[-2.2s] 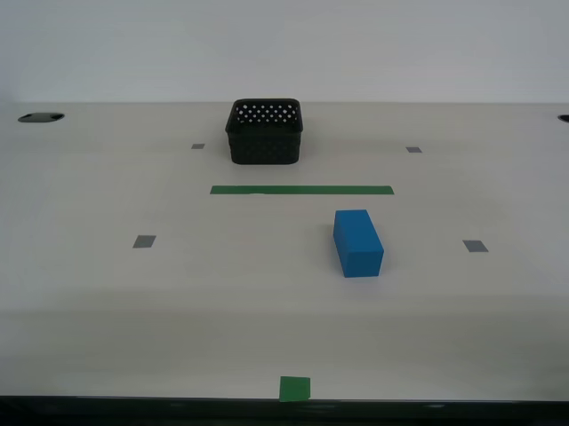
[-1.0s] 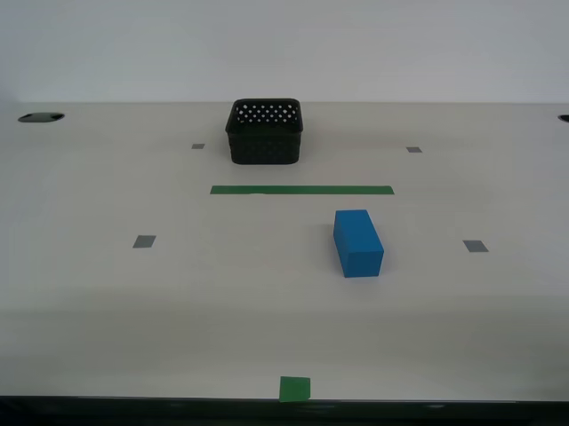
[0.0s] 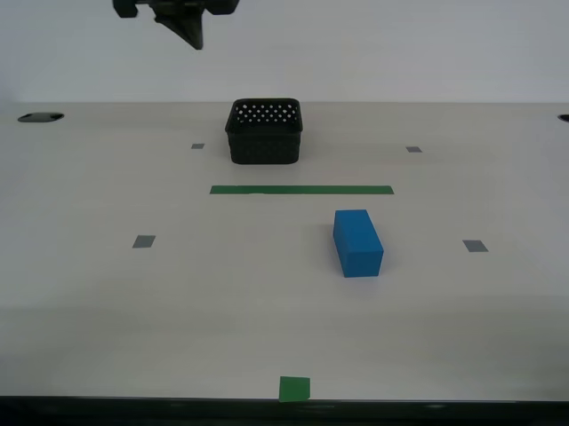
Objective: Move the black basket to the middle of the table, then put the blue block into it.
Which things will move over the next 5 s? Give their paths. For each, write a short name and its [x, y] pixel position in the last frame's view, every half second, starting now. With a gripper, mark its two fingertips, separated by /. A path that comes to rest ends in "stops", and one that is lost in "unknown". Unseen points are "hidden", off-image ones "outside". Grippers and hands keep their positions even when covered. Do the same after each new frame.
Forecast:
black perforated basket: [264, 131] [264, 131] [264, 131] [264, 131] [265, 132] [277, 140] [306, 163] [292, 175] [289, 178] stops
left gripper: [197, 49]/[201, 48] [221, 79]/[225, 78] [227, 102]/[237, 100] [223, 121]/[242, 117] [223, 137]/[244, 133] [235, 148]/[242, 148] [257, 164]/[264, 164] [238, 172]/[245, 172] [228, 133]/[235, 134] [216, 91]/[224, 92] [154, 86]/[159, 86]
right gripper: outside outside outside outside outside outside outside outside outside [480, 68]/[487, 73] [399, 164]/[418, 165]

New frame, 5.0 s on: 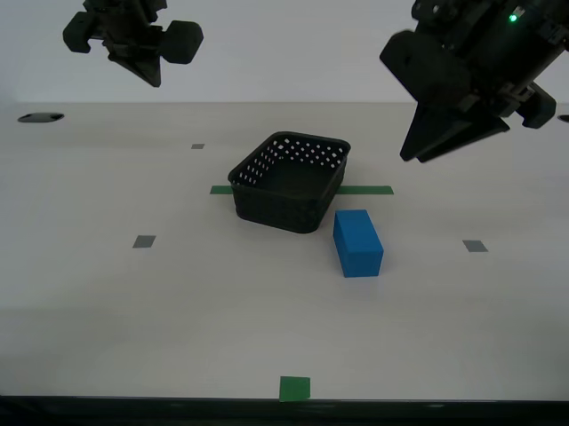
blue block: [358, 243] [356, 244] [356, 244] [358, 245] [337, 199] [301, 91] [291, 86] [297, 156] [299, 173] stops
right gripper: [404, 160]/[421, 162] [324, 226]/[367, 220] [331, 240]/[378, 231] [340, 251]/[382, 242] [323, 217]/[365, 204] [285, 106]/[325, 99] [274, 100]/[314, 95] [266, 101]/[313, 102] stops

